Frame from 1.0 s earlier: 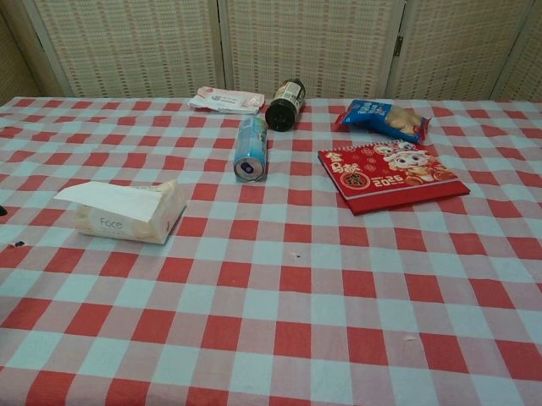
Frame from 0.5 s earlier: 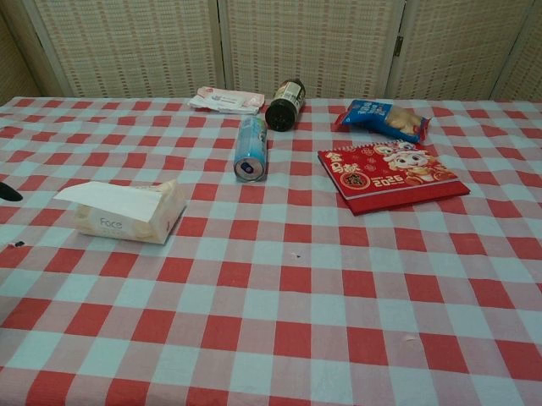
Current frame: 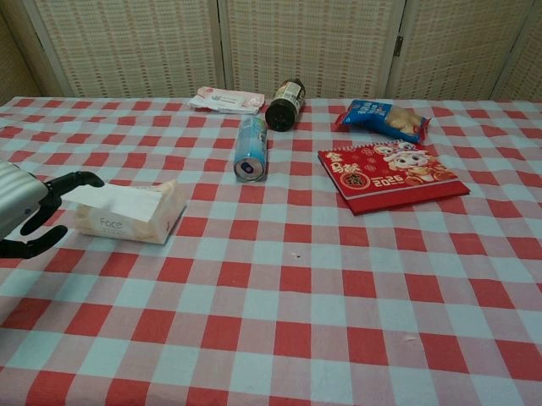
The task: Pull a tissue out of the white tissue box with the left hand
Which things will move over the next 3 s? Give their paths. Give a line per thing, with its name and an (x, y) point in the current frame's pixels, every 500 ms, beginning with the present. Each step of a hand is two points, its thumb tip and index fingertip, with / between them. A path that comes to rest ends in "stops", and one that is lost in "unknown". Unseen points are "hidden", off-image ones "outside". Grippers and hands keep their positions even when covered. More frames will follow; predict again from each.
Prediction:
white tissue sheet: (112, 200) (112, 200) (112, 200) (110, 189) (110, 155) (47, 141) (21, 206)
left robot hand: (64, 229)/(102, 184) (101, 220)/(131, 182) (107, 213)/(130, 185) (113, 185)/(117, 178) (100, 123)/(104, 116) outside outside

